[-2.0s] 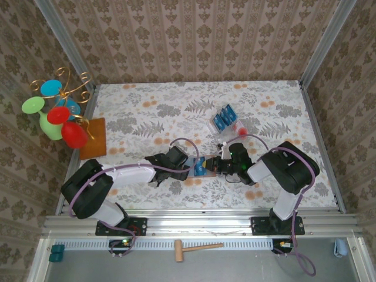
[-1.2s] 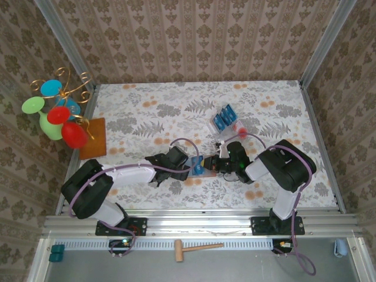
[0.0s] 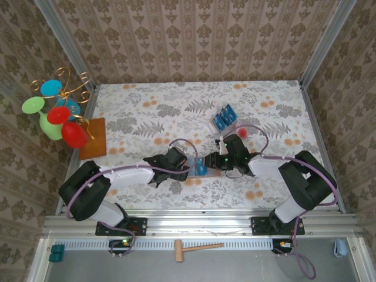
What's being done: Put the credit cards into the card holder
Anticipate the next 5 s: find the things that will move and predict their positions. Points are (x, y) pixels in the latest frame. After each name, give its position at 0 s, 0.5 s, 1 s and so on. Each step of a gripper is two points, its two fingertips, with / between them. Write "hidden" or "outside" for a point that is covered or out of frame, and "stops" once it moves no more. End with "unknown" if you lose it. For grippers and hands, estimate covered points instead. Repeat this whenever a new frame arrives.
blue credit card: (200, 167) (201, 166) (199, 167) (196, 167) (195, 167) (195, 167) (194, 166) stops
robot's left gripper: (164, 163)/(183, 170) (163, 165)/(182, 172) (163, 165)/(182, 171) (163, 165)/(182, 172) (163, 165)/(182, 172) (163, 165)/(182, 172) (163, 165)/(182, 171) (163, 165)/(182, 172) (156, 158)/(176, 162) (155, 162)/(175, 166) (156, 164)/(176, 168)
robot's right gripper: (204, 162)/(208, 163) (208, 163)/(208, 163) (206, 164)/(206, 164) (202, 165)/(202, 165) (202, 165)/(202, 165) (203, 166)/(203, 166) (201, 165)/(201, 165) (196, 166)/(196, 166) (198, 164)/(198, 164) stops

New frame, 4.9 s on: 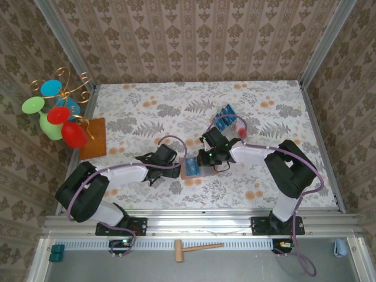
robot's left gripper: (155, 165)/(175, 168) (157, 164)/(176, 168) (158, 163)/(177, 168) (158, 163)/(177, 168) (158, 163)/(178, 167) (158, 163)/(178, 167) (158, 163)/(178, 167) (155, 153)/(175, 155) (167, 155)/(186, 155) (174, 161)/(192, 161) (177, 161)/(195, 162)
robot's right gripper: (199, 163)/(199, 163) (198, 163)/(198, 163) (195, 164)/(195, 164) (194, 164)/(194, 164) (197, 160)/(197, 160) (195, 163)/(195, 163) (195, 163)/(195, 163) (201, 150)/(209, 150) (219, 162)/(230, 162) (217, 165)/(228, 166) (218, 165)/(226, 166)

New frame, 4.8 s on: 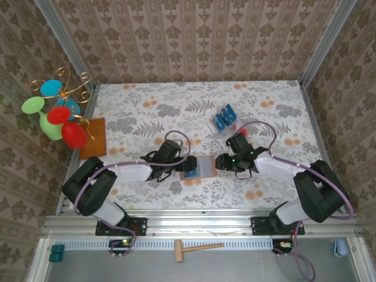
blue credit card: (190, 168) (191, 168) (192, 169) (192, 169) (192, 169) (192, 169) (192, 169) (193, 169) (196, 169) (199, 170) hidden
tan leather card holder: (198, 167) (200, 168) (200, 168) (200, 168) (200, 168) (200, 168) (200, 168) (201, 168) (204, 169) (207, 170) (211, 172)
robot's left gripper: (176, 161)/(194, 162) (180, 160)/(198, 161) (185, 153)/(201, 155) (177, 155)/(194, 155) (176, 160)/(193, 160) (177, 159)/(194, 160) (178, 159)/(196, 160) (184, 158)/(201, 160) (187, 159)/(203, 160) (197, 157)/(213, 159) (204, 156)/(220, 157)

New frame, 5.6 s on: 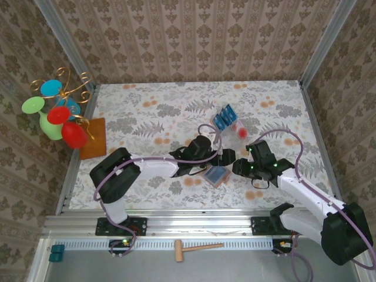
tan leather card holder: (214, 174) (214, 174) (210, 173) (208, 173) (205, 173) stops
robot's left gripper: (218, 155)/(234, 155) (205, 160)/(221, 160) (209, 159)/(223, 160) (212, 163)/(226, 163) (212, 166)/(229, 165) (206, 156)/(223, 154) (187, 140)/(204, 135) (168, 145)/(187, 143) (177, 154)/(195, 160) (182, 155)/(200, 163) (182, 155)/(199, 164)
robot's right gripper: (235, 169)/(241, 170) (222, 175)/(230, 177) (215, 169)/(223, 172) (227, 155)/(235, 159) (235, 162)/(242, 165) (234, 164)/(237, 165) (205, 166)/(208, 166) (204, 171)/(204, 171) (209, 174)/(209, 174) (208, 173)/(208, 173) (213, 164)/(215, 164)

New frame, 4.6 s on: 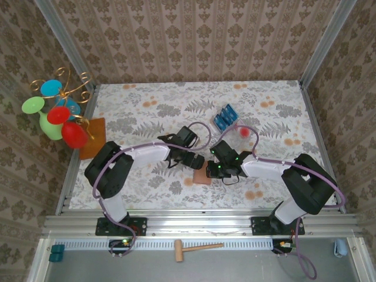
robot's right gripper: (208, 173)/(208, 173) (214, 159)/(217, 160) (215, 166)/(221, 167) (216, 169)/(218, 169) (216, 169)/(216, 169) (209, 170)/(209, 170) stops

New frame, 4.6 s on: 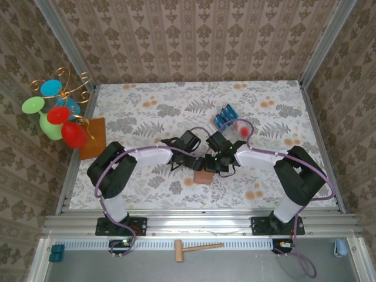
robot's left gripper: (182, 157)/(200, 164) (182, 157)/(200, 164) (182, 157)/(200, 164) (181, 156)/(199, 162) (181, 156)/(199, 162) (181, 156)/(199, 162) (181, 156)/(199, 162) (181, 156)/(199, 162) (181, 156)/(199, 162) (181, 156)/(199, 162) (178, 155)/(195, 157)

